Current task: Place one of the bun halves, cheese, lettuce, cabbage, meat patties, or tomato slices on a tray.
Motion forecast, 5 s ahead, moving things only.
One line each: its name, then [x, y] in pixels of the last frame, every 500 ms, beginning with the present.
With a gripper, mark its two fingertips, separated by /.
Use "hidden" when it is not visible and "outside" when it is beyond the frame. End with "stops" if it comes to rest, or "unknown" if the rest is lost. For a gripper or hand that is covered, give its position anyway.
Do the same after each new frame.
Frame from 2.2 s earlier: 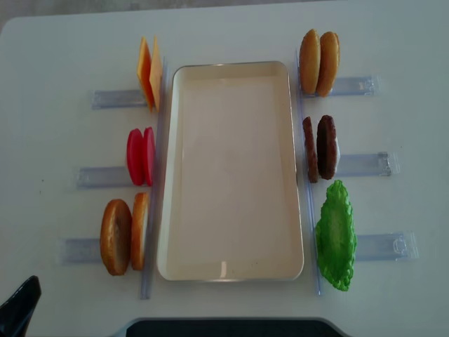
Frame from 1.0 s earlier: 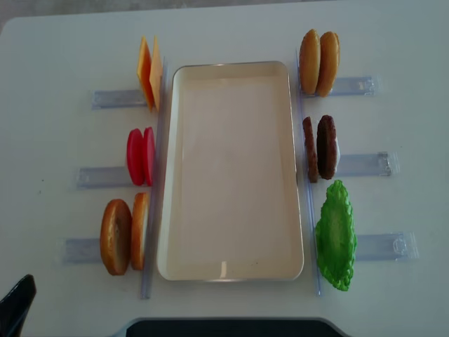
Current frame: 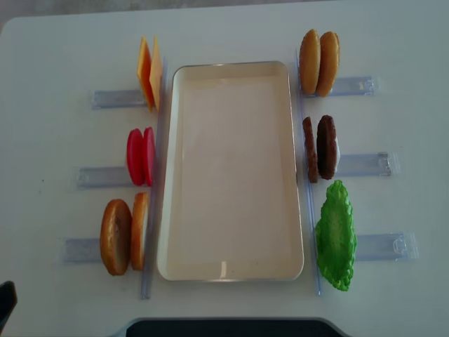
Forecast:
robot's left gripper: outside/[22, 268] outside/[31, 226] outside/[46, 187] [11, 202]/[63, 186] [35, 202]/[85, 186] [62, 215]/[115, 200] [85, 228]/[137, 212] [114, 229]/[164, 214] [121, 223]/[170, 209] [121, 224]/[170, 212] [125, 226]/[172, 214]

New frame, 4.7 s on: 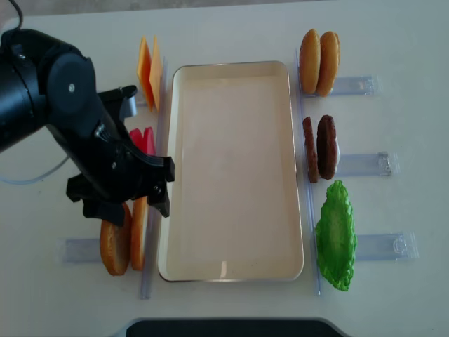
bun half with white cut face: [140, 231] [140, 231] [140, 231] [140, 231] [139, 231] [136, 233] [136, 228] [144, 210] [151, 191] [163, 179] [180, 177]
robot's left gripper: [123, 223]/[171, 210] [124, 229]/[172, 218] [122, 231]/[171, 221] [121, 234]/[169, 224] [122, 237]/[155, 232] [128, 235]/[138, 234] [120, 239]/[131, 238] [118, 195]/[129, 194] [118, 180]/[128, 180] [162, 189]/[171, 187] [167, 186]/[173, 183]

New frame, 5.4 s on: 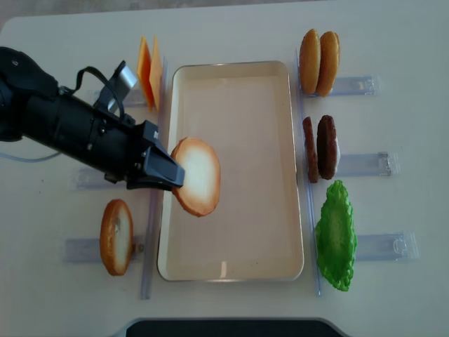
bun half with white cut face: [195, 176] [224, 181] [233, 185] [237, 186] [239, 190] [237, 198] [236, 199] [235, 199] [231, 203] [230, 208] [229, 209]
robot's left gripper: [188, 181]/[194, 177] [222, 183]/[227, 180] [234, 178]/[240, 174] [235, 186]/[240, 182] [241, 192]/[247, 189] [238, 198]/[243, 194] [237, 199]/[242, 195] [231, 201]/[242, 195] [221, 209]/[246, 193] [216, 217]/[245, 198] [217, 224]/[247, 206]

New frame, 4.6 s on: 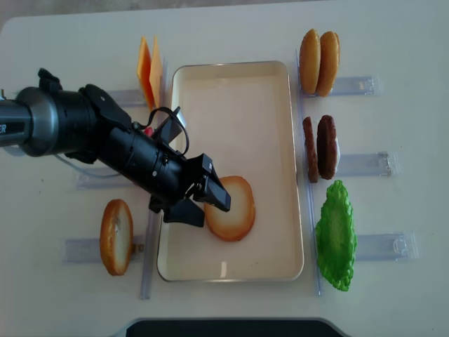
robot's left gripper: [216, 217]/[245, 198] [215, 225]/[246, 209] [222, 160]/[254, 146] [178, 85]/[215, 77] [112, 71]/[153, 71] [11, 70]/[51, 67] [2, 64]/[42, 59] outside outside outside/[2, 219] outside/[27, 257]

